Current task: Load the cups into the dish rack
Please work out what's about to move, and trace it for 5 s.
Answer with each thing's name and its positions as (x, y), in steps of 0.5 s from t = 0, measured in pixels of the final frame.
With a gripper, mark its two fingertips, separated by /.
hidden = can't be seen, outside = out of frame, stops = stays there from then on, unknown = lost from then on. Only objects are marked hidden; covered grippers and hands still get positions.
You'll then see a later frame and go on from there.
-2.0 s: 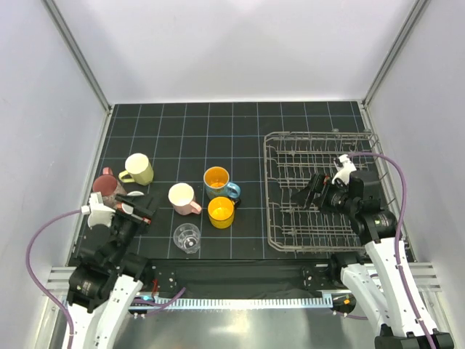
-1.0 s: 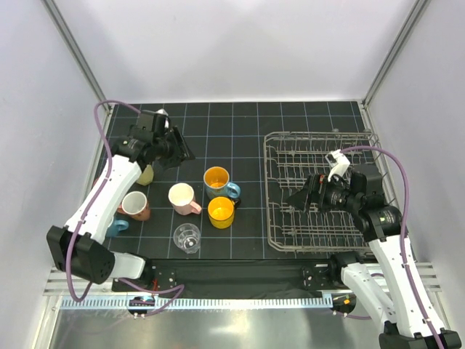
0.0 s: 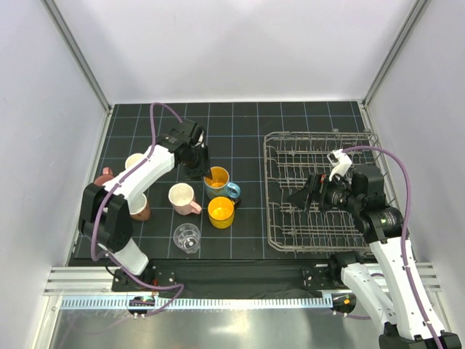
blue butterfly mug: (219, 183) (219, 183) (218, 182) (222, 170) (226, 182) (224, 181) (225, 185) (227, 187) (227, 188) (234, 178) (271, 169)
left gripper: (212, 178)/(198, 180) (210, 182)/(203, 182) (209, 179)/(203, 181) (208, 172)/(205, 176) (211, 184)/(208, 189) (204, 182)/(204, 189) (205, 182)/(205, 191) (206, 183)/(206, 192) (205, 184)/(204, 193) (193, 183)/(203, 196) (184, 185)/(198, 189)
right gripper: (289, 197)/(287, 201) (286, 196)/(283, 201) (282, 195)/(279, 200) (262, 200)/(258, 207) (239, 205)/(236, 211) (231, 203)/(232, 211) (224, 203)/(227, 209) (223, 205)/(227, 211) (224, 207)/(228, 212) (230, 197)/(234, 202) (264, 186)/(267, 191)

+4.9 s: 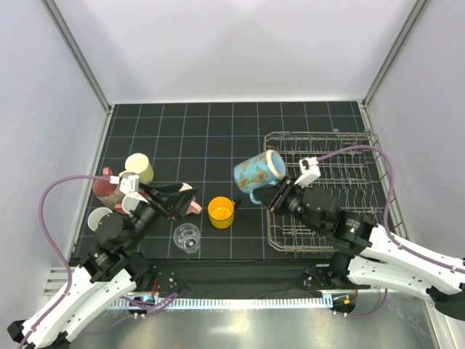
blue butterfly mug: (259, 173) (329, 149) (348, 153) (355, 159) (360, 158) (359, 151) (361, 153) stops
left gripper: (184, 185)/(198, 189) (186, 187)/(196, 190) (190, 188)/(200, 192) (195, 189)/(205, 192) (205, 186)/(216, 190) (203, 184)/(212, 187) (197, 181)/(206, 185) (189, 183)/(198, 187) (184, 186)/(193, 190) (189, 186)/(195, 194) (186, 192)/(190, 201)
right gripper: (254, 190)/(256, 196) (317, 162)/(321, 166) (335, 162)/(339, 166) (342, 166)/(347, 169) (344, 165)/(349, 169) (343, 160)/(348, 164) (345, 161)/(350, 165) (343, 161)/(351, 165) (340, 158)/(348, 166) (303, 168)/(313, 174) (286, 172)/(297, 176)

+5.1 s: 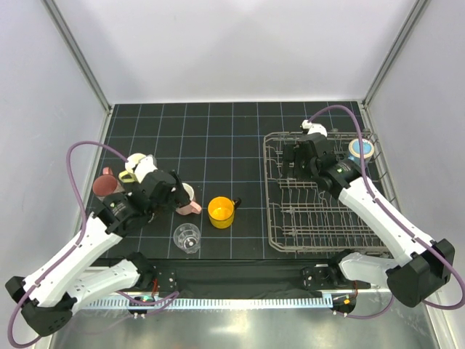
pale pink faceted mug: (184, 199) (184, 199) (184, 199) (185, 202) (189, 181) (185, 193) (174, 202) (171, 197) (178, 187) (245, 158) (308, 151)
left gripper: (185, 193)/(188, 204) (183, 192)/(173, 202) (182, 198)/(164, 214) (181, 201)/(172, 207) (178, 183)/(174, 188) (165, 195)/(163, 203) (149, 201)/(147, 209) (146, 199)/(146, 208) (147, 193)/(153, 210) (158, 192)/(167, 192) (160, 193)/(170, 194)
right gripper: (284, 172)/(296, 177) (280, 177)/(293, 179) (280, 177)/(294, 180) (280, 179)/(294, 180) (248, 188)/(254, 192) (215, 212)/(208, 226) (184, 215)/(174, 225) (174, 217)/(171, 224) (178, 207)/(178, 213) (239, 175)/(243, 180) (301, 167)/(304, 172)

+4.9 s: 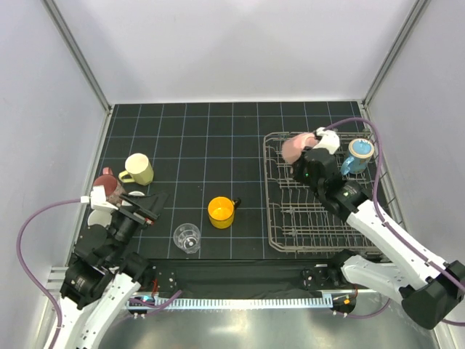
pale pink faceted mug: (299, 148) (327, 158) (328, 159) (330, 162) hidden hidden (331, 161) stops
yellow mug with black handle: (222, 212) (222, 212) (222, 212) (222, 212) (222, 212) (222, 212) (222, 212) (222, 212) (225, 213) (217, 198) (214, 197)
left gripper: (159, 193)/(169, 194) (163, 192)/(172, 193) (168, 187)/(176, 191) (174, 183)/(179, 189) (192, 191)/(188, 197) (209, 200)/(197, 205) (216, 207)/(201, 210) (217, 212)/(206, 213) (217, 212)/(210, 214) (207, 198)/(202, 203) (203, 194)/(198, 202)
right gripper: (293, 166)/(296, 171) (319, 172)/(323, 175) (320, 172)/(324, 175) (319, 174)/(324, 177) (308, 170)/(317, 176) (297, 168)/(310, 175) (290, 175)/(302, 180) (287, 178)/(299, 182) (281, 177)/(291, 185) (260, 197)/(261, 203) (244, 202)/(242, 209)

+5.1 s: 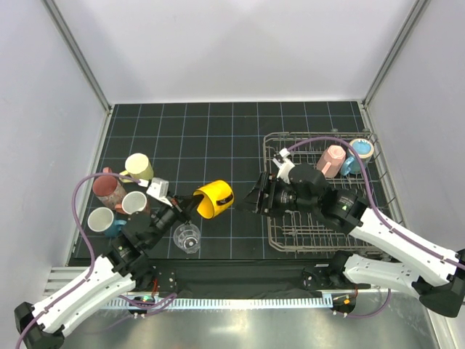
yellow mug with black handle: (214, 199) (214, 201) (213, 204) (212, 208) (211, 206) (218, 201) (252, 184) (285, 166) (306, 156) stops
left gripper: (203, 195)/(198, 203) (201, 196)/(197, 202) (198, 198)/(196, 205) (197, 203)/(195, 209) (195, 201)/(193, 209) (195, 200)/(195, 209) (197, 197)/(201, 204) (200, 194)/(207, 199) (197, 191)/(206, 195) (188, 191)/(197, 194) (185, 191)/(193, 195)
right gripper: (241, 201)/(240, 209) (224, 203)/(233, 212) (212, 213)/(220, 220) (212, 220)/(217, 227) (208, 224)/(213, 229) (215, 222)/(219, 226) (247, 202)/(251, 206) (278, 182)/(283, 186) (298, 170)/(302, 174) (298, 171)/(303, 175) (293, 168)/(300, 174)

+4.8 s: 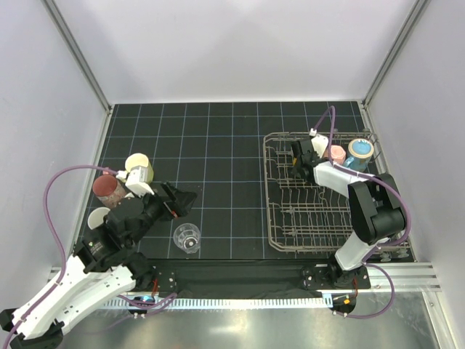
salmon patterned mug: (135, 206) hidden (135, 206) (135, 206) (135, 206) (135, 206) (136, 208) (143, 202) (169, 181) (187, 169) (187, 176)
left gripper: (188, 191)/(197, 195) (179, 190)/(185, 195) (167, 186)/(171, 195) (161, 192)/(152, 203) (161, 195)/(144, 206) (160, 195)/(141, 207) (161, 195)/(140, 207) (161, 190)/(146, 200) (174, 172)/(167, 179) (180, 161)/(174, 169) (173, 169)/(168, 178)
right gripper: (298, 172)/(303, 175) (286, 162)/(294, 172) (254, 190)/(265, 193) (254, 190)/(266, 193) (255, 191)/(267, 194) (255, 192)/(267, 195) (255, 192)/(267, 195) (255, 191)/(267, 194) (256, 183)/(264, 193) (247, 187)/(241, 206) (220, 177)/(213, 207)

